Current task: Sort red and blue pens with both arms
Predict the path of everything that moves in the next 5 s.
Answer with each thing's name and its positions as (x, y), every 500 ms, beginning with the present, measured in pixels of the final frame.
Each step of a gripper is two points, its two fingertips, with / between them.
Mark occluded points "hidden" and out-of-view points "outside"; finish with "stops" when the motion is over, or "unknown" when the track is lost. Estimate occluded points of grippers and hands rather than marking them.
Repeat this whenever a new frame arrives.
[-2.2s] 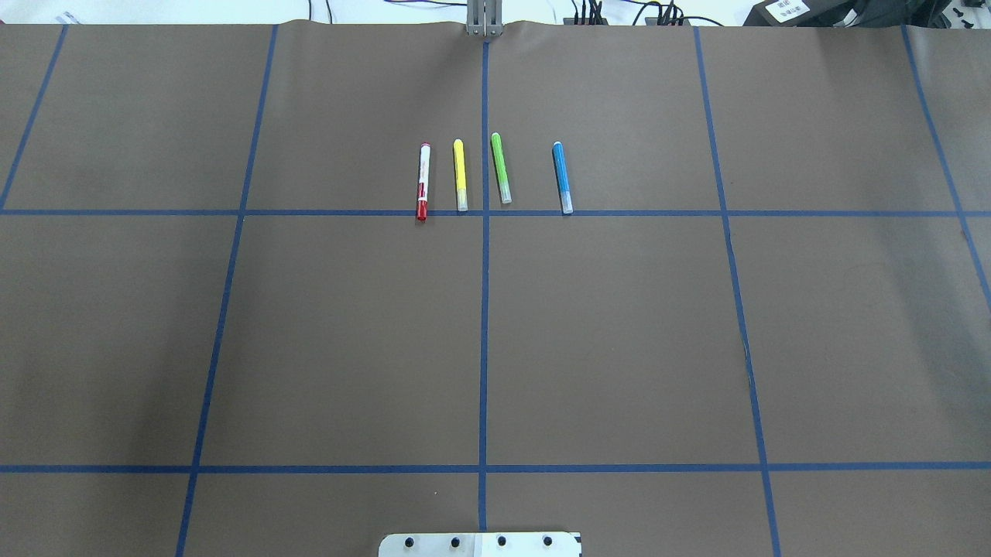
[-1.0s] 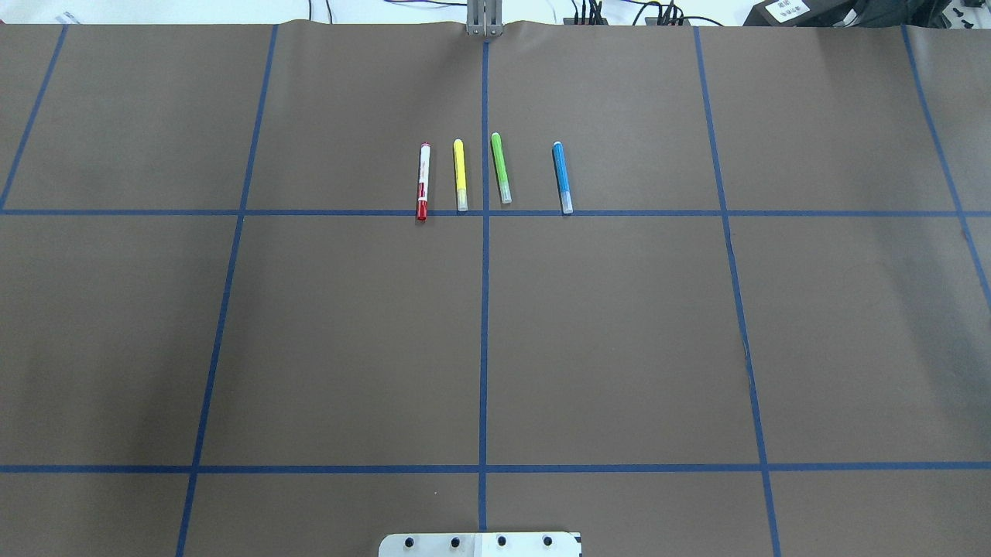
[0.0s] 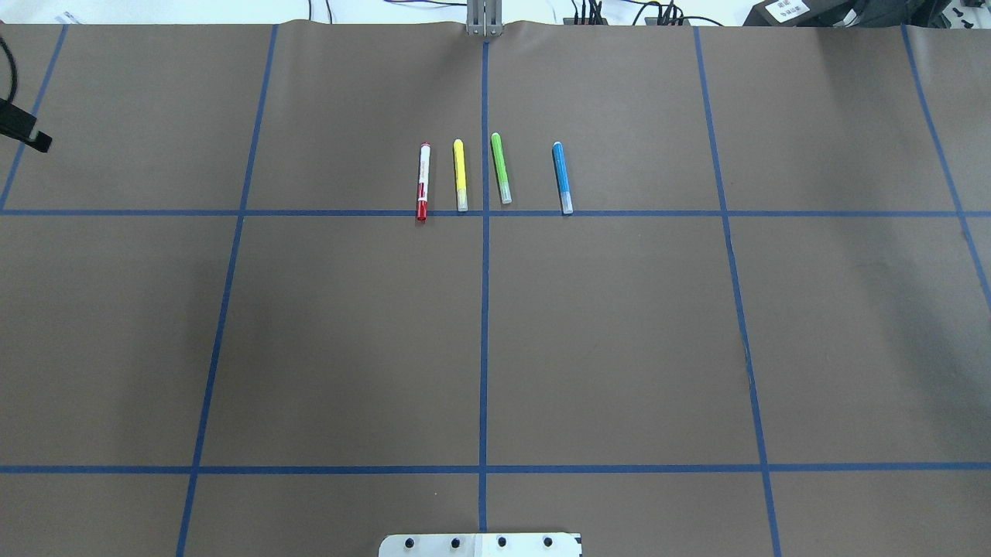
red and white marker: (423, 183) (423, 183) (423, 183) (423, 183) (423, 183) (423, 183) (423, 183) (422, 182) (420, 180) (390, 152) (289, 116)
robot's left gripper: outside/(53, 149) (157, 110)/(210, 119) (280, 125)/(336, 131) (361, 157)/(414, 160) (389, 179)/(435, 183) (402, 195)/(442, 197) (410, 200)/(437, 202) (414, 203)/(432, 204) (421, 200)/(430, 201) (393, 174)/(403, 174) (295, 136)/(306, 136)
robot's right gripper: outside (979, 184)/outside (957, 185)/outside (935, 185)/(988, 179) (924, 181)/(976, 175) (922, 181)/(974, 174) (922, 181)/(974, 175) (922, 181)/(974, 175) (922, 180)/(973, 174) (877, 153)/(931, 150) (755, 125)/(813, 121)

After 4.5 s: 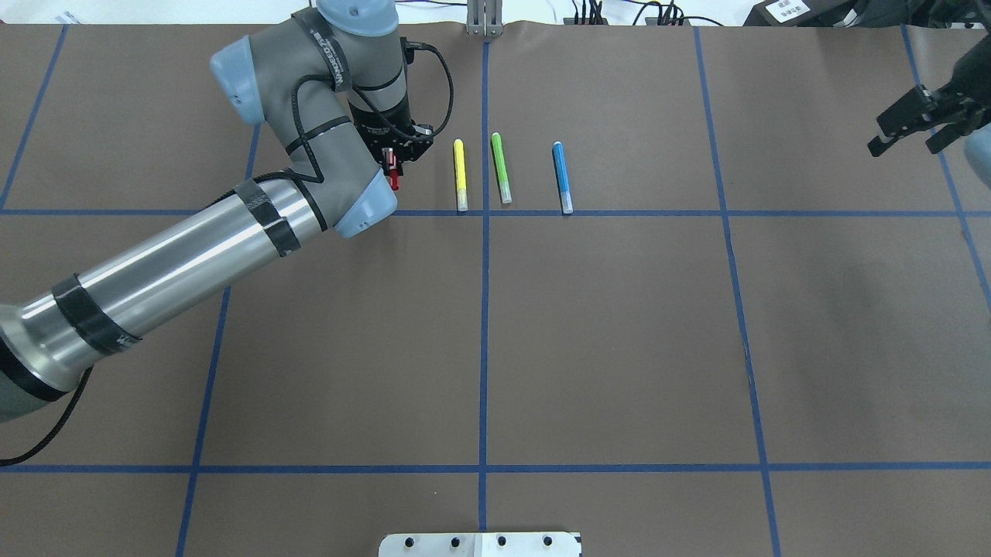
red and white marker: (389, 150) (283, 114) (179, 80) (137, 67) (127, 64) (122, 66) (119, 69) (117, 69) (116, 68) (111, 68) (45, 68)
blue pen: (562, 178) (562, 178) (562, 178) (562, 178) (562, 178) (562, 178) (562, 178) (563, 178) (565, 178) (569, 167) (608, 135)
robot's left gripper: (389, 172)/(399, 172) (289, 134)/(300, 134) (177, 110)/(189, 109) (132, 98)/(144, 97) (126, 94)/(138, 94) (121, 95)/(133, 95) (117, 99)/(130, 98) (116, 99)/(128, 98) (116, 98)/(128, 98) (113, 100)/(125, 99) (52, 104)/(65, 103)
robot's right gripper: (870, 151)/(925, 148) (749, 124)/(807, 120) (647, 118)/(701, 114) (581, 144)/(633, 143) (547, 182)/(599, 182) (545, 197)/(590, 196) (552, 200)/(582, 200) (557, 203)/(580, 203) (560, 206)/(578, 206) (563, 201)/(573, 200) (597, 167)/(607, 166)

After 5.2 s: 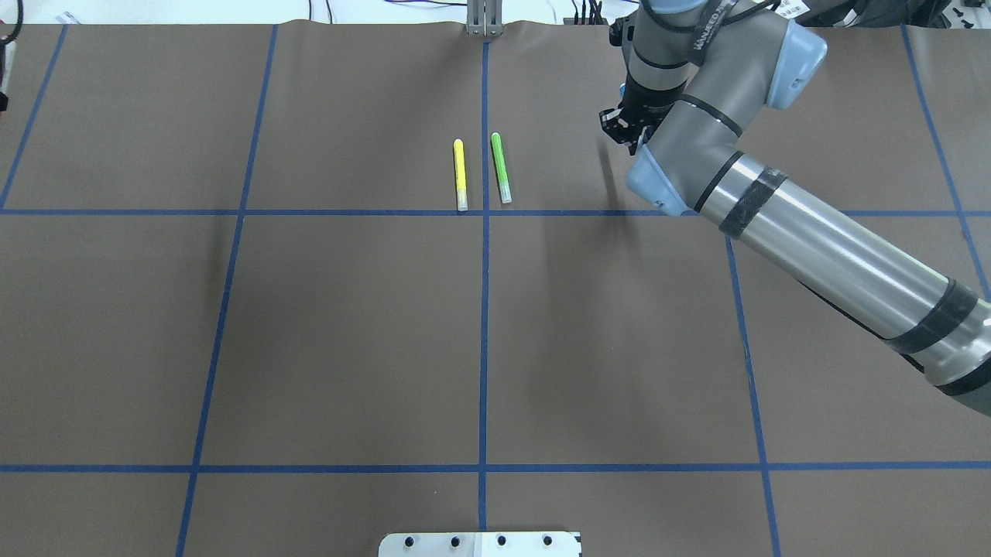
blue pen: (630, 119) (749, 85) (858, 63) (935, 60) hidden hidden hidden hidden hidden hidden hidden
robot's left gripper: outside/(7, 110) outside outside outside outside outside outside outside outside outside outside
robot's right gripper: (633, 152)/(643, 150) (750, 115)/(761, 111) (873, 91)/(883, 85) (982, 96)/outside outside outside outside outside outside outside outside

